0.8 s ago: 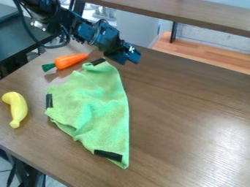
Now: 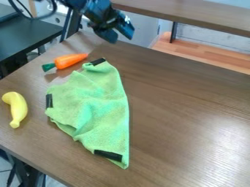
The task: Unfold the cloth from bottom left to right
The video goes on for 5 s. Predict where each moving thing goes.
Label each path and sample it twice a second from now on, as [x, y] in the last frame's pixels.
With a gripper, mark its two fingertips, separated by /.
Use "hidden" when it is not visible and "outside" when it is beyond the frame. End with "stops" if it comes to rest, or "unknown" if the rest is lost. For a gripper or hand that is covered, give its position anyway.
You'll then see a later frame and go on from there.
green cloth: [95, 110] [95, 110] [95, 110] [95, 110] [95, 110] [95, 110] [95, 110] [95, 110] [96, 110] [97, 109] [100, 106]
black robot gripper: [114, 41]/[130, 38] [84, 53]/[101, 49] [53, 65]/[72, 61] [44, 79]/[65, 75] [41, 90]/[63, 88] [41, 93]/[60, 92] [45, 97]/[57, 96] [48, 100]/[54, 100] [52, 99]/[55, 99] [65, 90]/[67, 90] [108, 84]/[111, 83]

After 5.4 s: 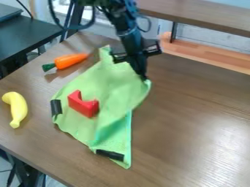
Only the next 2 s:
green cloth: [102, 104] [112, 104] [124, 107] [132, 109] [132, 110]
black robot gripper: [143, 79]/[146, 78] [168, 80]/[171, 80] [186, 80]/[189, 79] [191, 80]/[202, 77] [180, 70]/[201, 65]

